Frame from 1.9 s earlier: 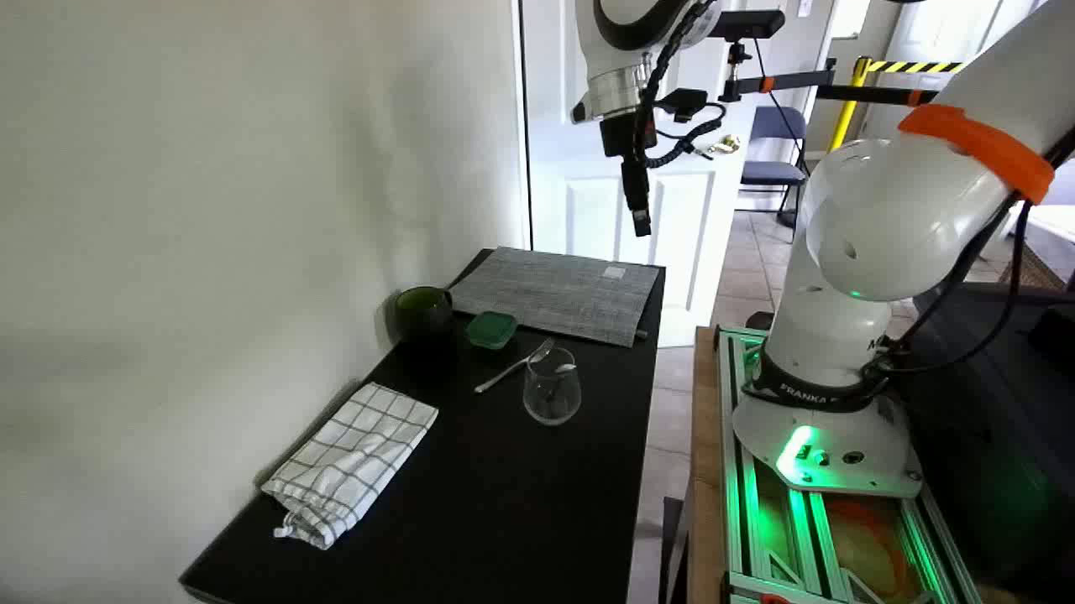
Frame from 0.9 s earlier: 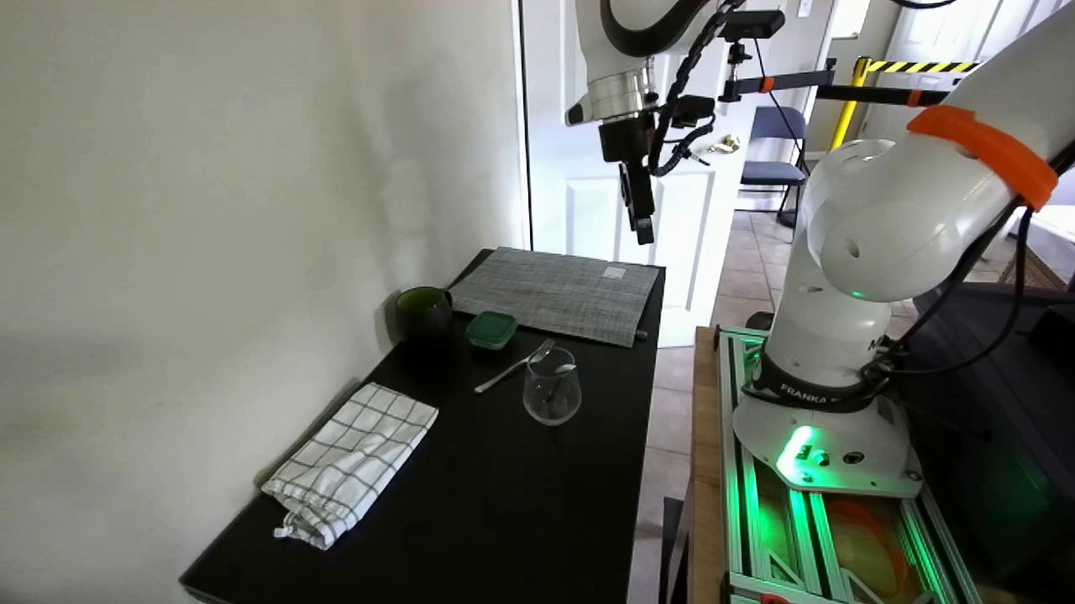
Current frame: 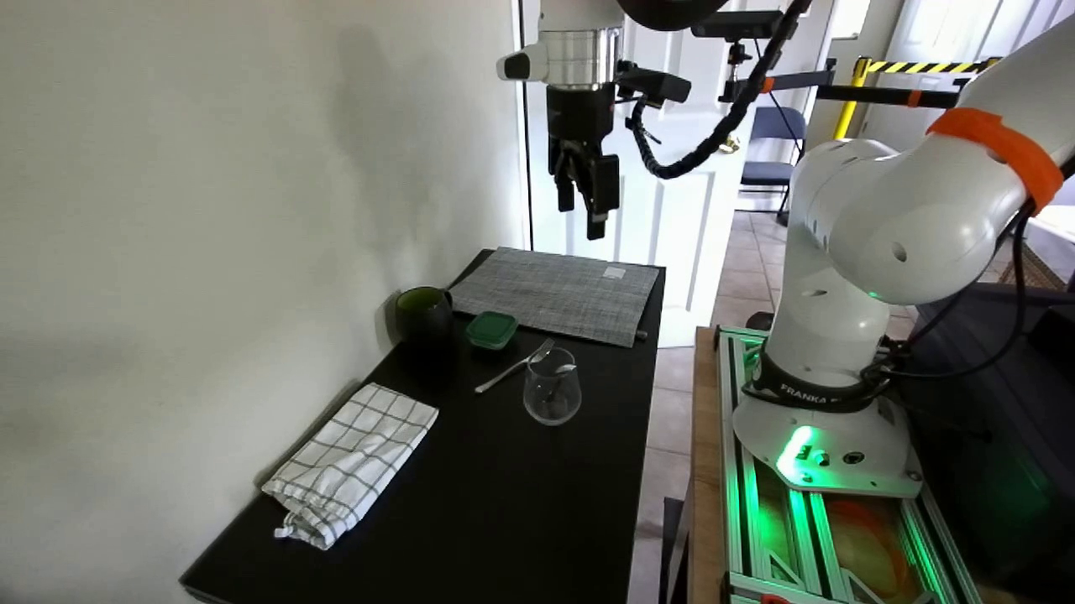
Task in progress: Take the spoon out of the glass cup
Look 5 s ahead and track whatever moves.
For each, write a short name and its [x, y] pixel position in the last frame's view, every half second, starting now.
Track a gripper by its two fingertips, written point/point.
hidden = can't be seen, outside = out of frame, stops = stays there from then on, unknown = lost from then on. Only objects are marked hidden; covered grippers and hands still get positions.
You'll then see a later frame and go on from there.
gripper: [567, 211]/[594, 237] [560, 223]/[590, 257] [560, 223]/[590, 257] [545, 246]/[573, 290] [537, 297]/[560, 354] [556, 321]/[574, 380] [554, 323]/[574, 379] [554, 334]/[572, 377] [561, 349]/[568, 367] [558, 352]/[560, 358] [554, 347]/[556, 353]

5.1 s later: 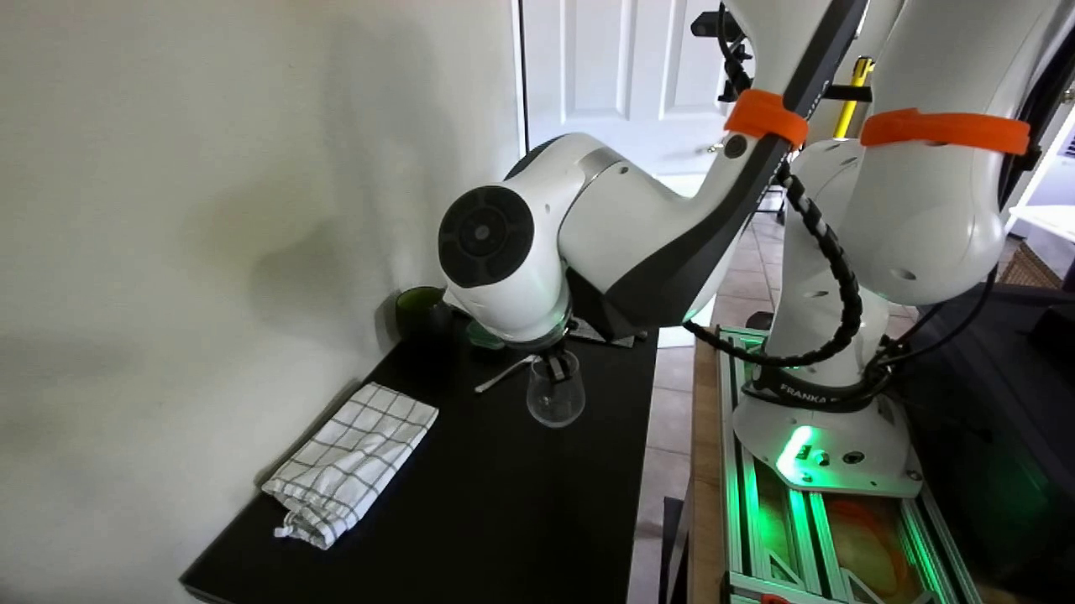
metal spoon: [554, 388] [546, 369] [542, 343] [543, 308] [549, 288] [554, 294] [546, 317] [528, 342] [524, 359] [516, 374] [502, 399]
gripper: [551, 343]/[553, 349] [539, 328]/[541, 334] [539, 302]/[541, 309] [543, 267]/[546, 273] [548, 241]/[550, 248] [554, 256]/[557, 261] [537, 285]/[540, 290] [525, 315]/[528, 320] [516, 326]/[519, 331] [495, 350]/[499, 354] [479, 372]/[483, 376]

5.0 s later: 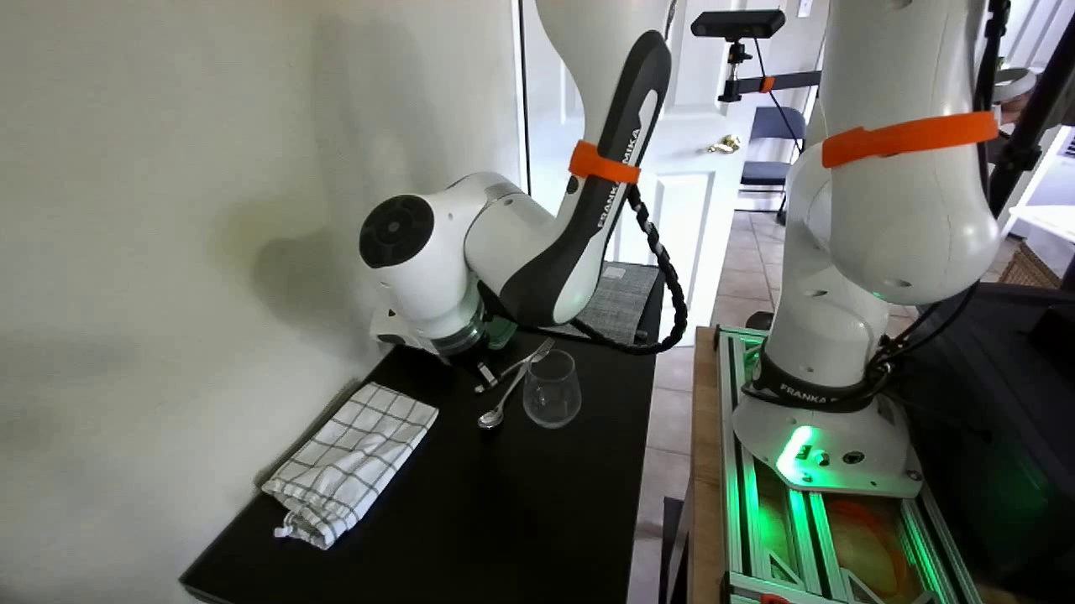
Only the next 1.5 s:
gripper: [479, 372]/[483, 376] [460, 356]/[478, 381] [439, 315]/[460, 361] [449, 286]/[458, 331]

